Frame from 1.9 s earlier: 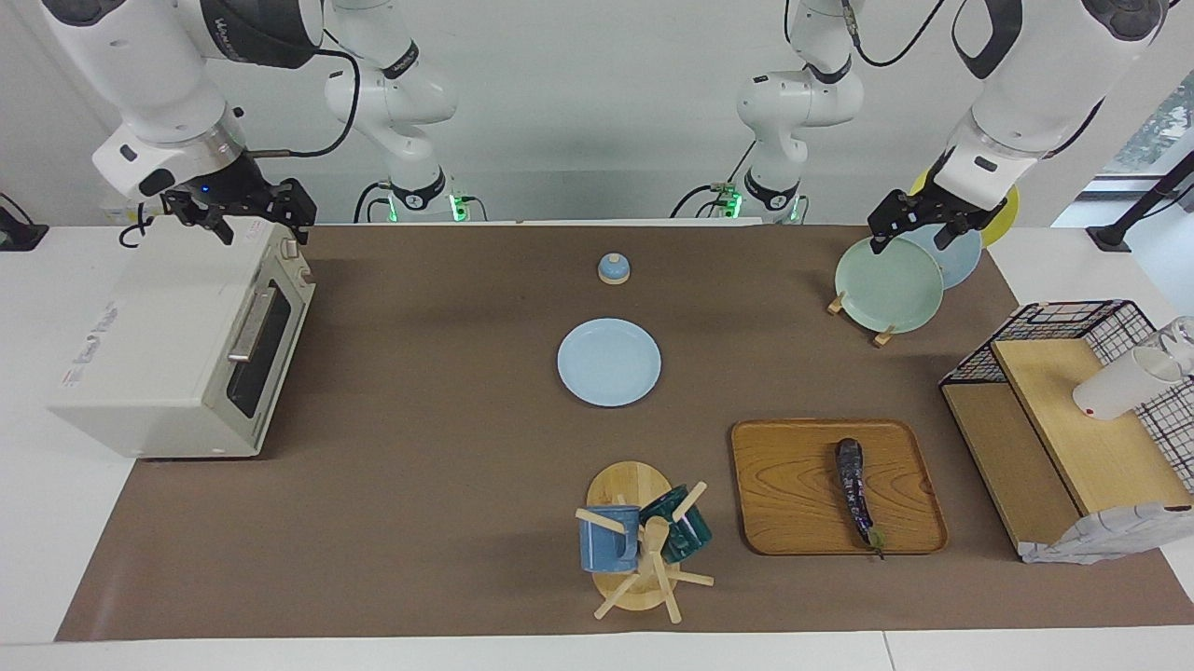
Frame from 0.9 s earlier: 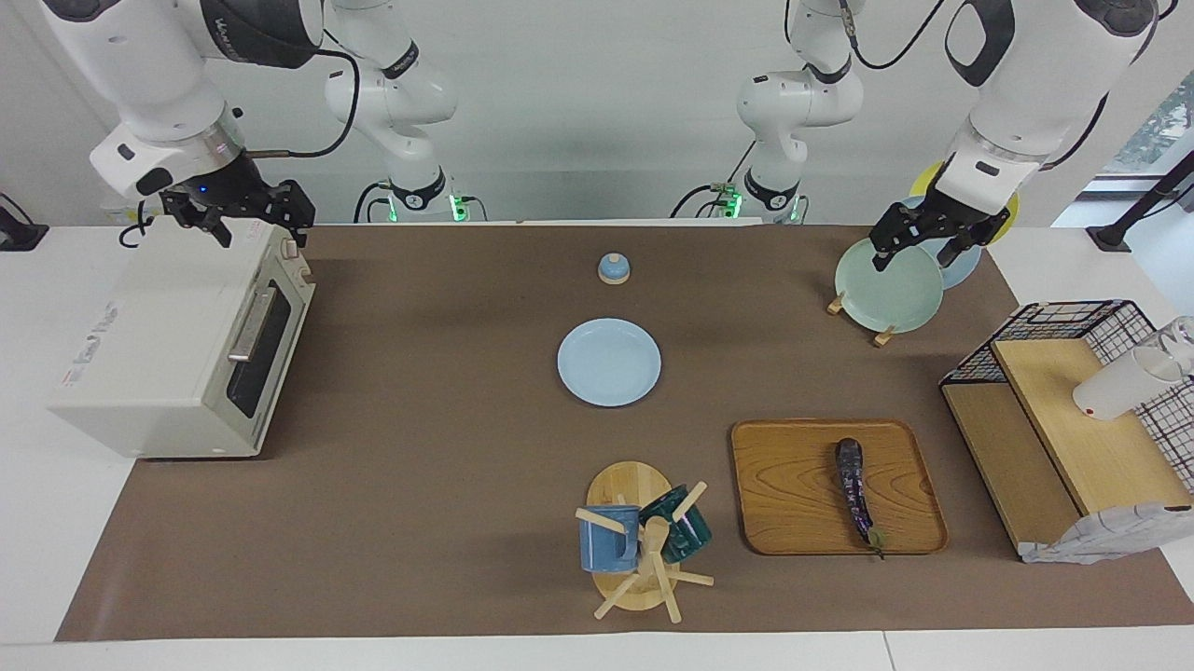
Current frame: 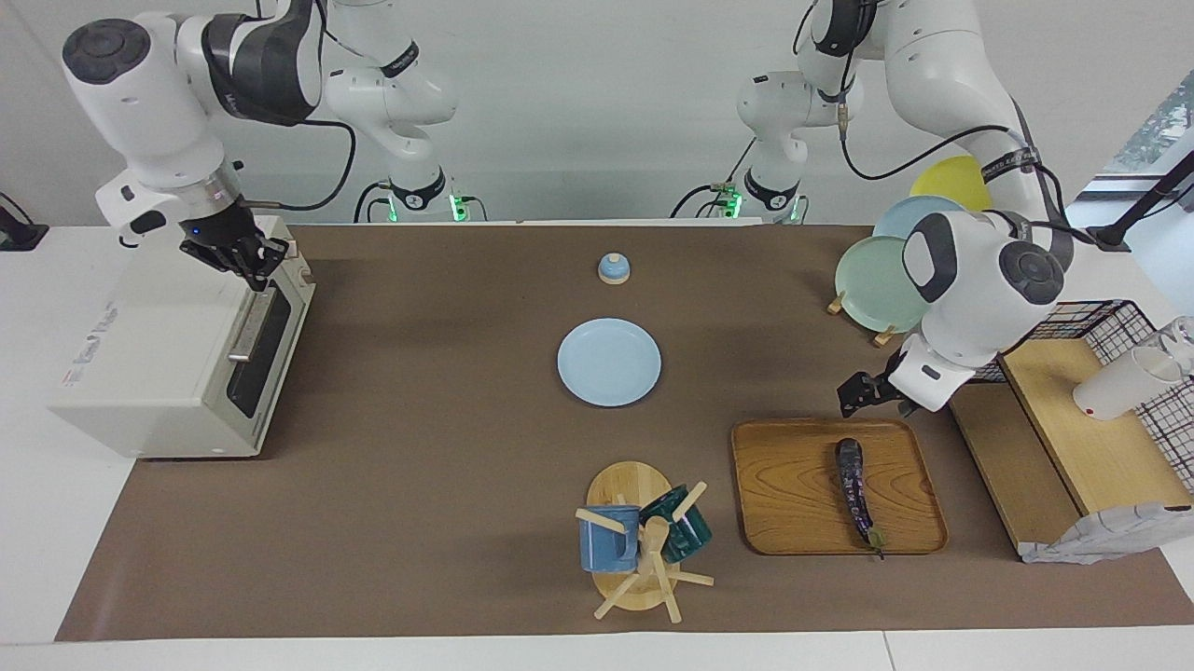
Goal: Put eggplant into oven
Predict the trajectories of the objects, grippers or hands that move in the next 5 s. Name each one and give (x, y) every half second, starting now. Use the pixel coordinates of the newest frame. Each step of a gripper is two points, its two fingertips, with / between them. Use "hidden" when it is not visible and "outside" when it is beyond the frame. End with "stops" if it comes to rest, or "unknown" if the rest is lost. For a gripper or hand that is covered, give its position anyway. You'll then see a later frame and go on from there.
purple eggplant: (854, 490) (854, 490) (854, 490) (855, 490) (845, 471) (761, 376) (665, 362) (612, 356) (603, 359) stops
oven door with glass window: (263, 349) (263, 349) (263, 349) (268, 351) (288, 355) (315, 372) (321, 375) stops
robot's left gripper: (851, 412)/(905, 410) (836, 451)/(889, 454) (831, 452)/(884, 460) (835, 456)/(865, 461) (841, 425)/(867, 430) (729, 334)/(754, 339) (609, 325)/(632, 330) (598, 330)/(620, 334) (599, 332)/(639, 339) (742, 330)/(796, 337) (856, 322)/(913, 324)
robot's right gripper: (259, 286)/(260, 286) (262, 314)/(263, 314) (259, 316)/(259, 316) (277, 320)/(278, 320) (341, 343)/(342, 343) (370, 365)/(370, 365) (379, 377)/(380, 377) (391, 384)/(392, 385) (426, 377)/(454, 379) (493, 359)/(539, 360) (620, 356)/(666, 358)

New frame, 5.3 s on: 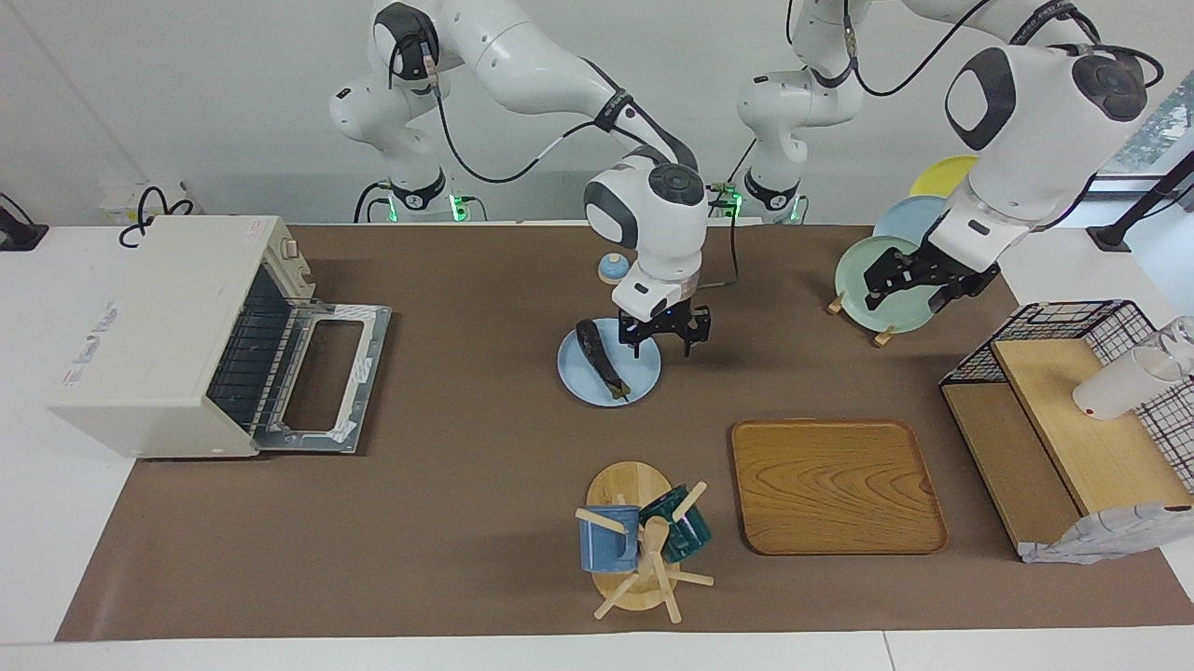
purple eggplant: (599, 358) (599, 358) (599, 358) (597, 355) (581, 353) (536, 355) (400, 350) (293, 347) (258, 351) (242, 353) (245, 350)
light blue plate: (608, 362) (608, 362) (608, 362) (606, 358) (590, 355) (542, 360) (407, 354) (302, 349) (269, 352) (255, 353) (256, 350)
robot's left gripper: (879, 300)/(940, 301) (884, 273)/(947, 273) (872, 275)/(933, 275) (880, 255)/(944, 254) stops
robot's right gripper: (639, 357)/(685, 356) (633, 351)/(675, 348) (632, 352)/(663, 349) (639, 351)/(659, 348) (646, 347)/(648, 346) (598, 352)/(599, 352) (463, 355)/(465, 355) (351, 342)/(352, 342) (326, 349)/(328, 349) (307, 345)/(309, 345) (301, 343)/(311, 343)

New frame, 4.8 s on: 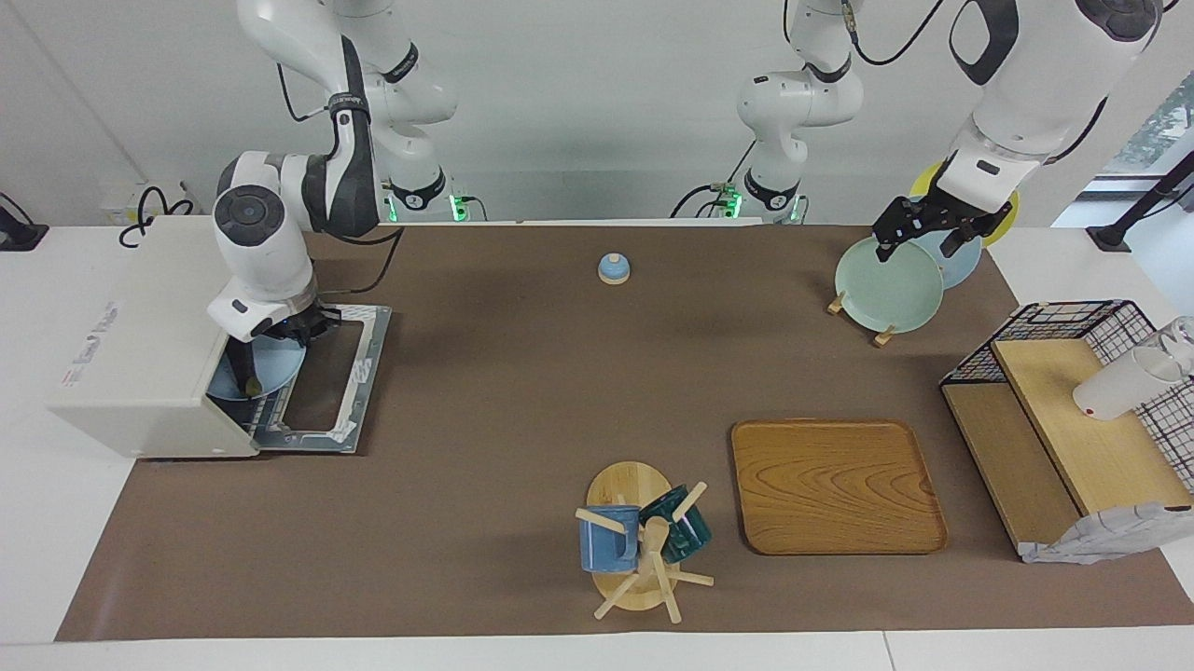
light blue plate: (252, 350) (262, 350) (267, 350) (267, 350) (267, 350) (267, 350) (267, 350) (243, 345) (224, 350) stops
oven door with glass window: (325, 376) (325, 376) (325, 376) (325, 376) (325, 376) (325, 376) (325, 376) (302, 364) (272, 350) stops
robot's right gripper: (302, 343)/(308, 343) (315, 340)/(331, 339) (382, 356)/(382, 356) (397, 379)/(398, 379) (394, 380)/(394, 380) (379, 382)/(380, 382) (377, 381)/(378, 381) (342, 357)/(343, 357) (277, 333)/(277, 333) (262, 304)/(265, 304) (264, 302)/(271, 301)

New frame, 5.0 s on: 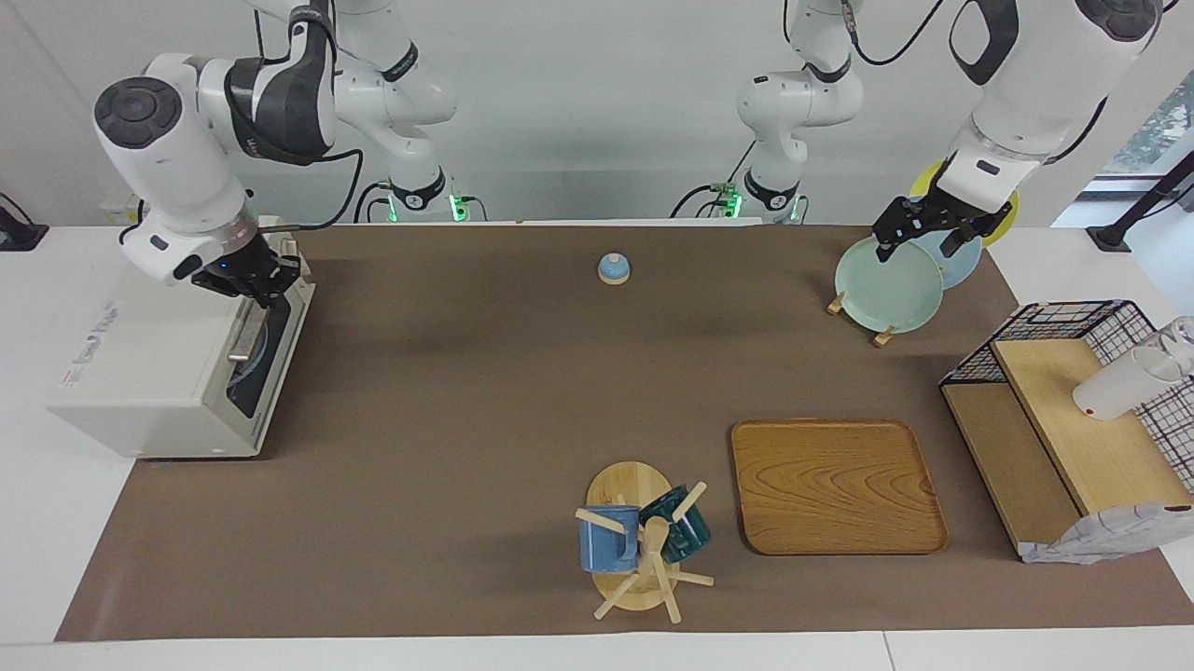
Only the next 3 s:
robot's right gripper: (264, 302)/(271, 301) (249, 260)/(262, 259) (240, 246)/(297, 246) (230, 236)/(299, 237) (225, 239)/(295, 240) stops

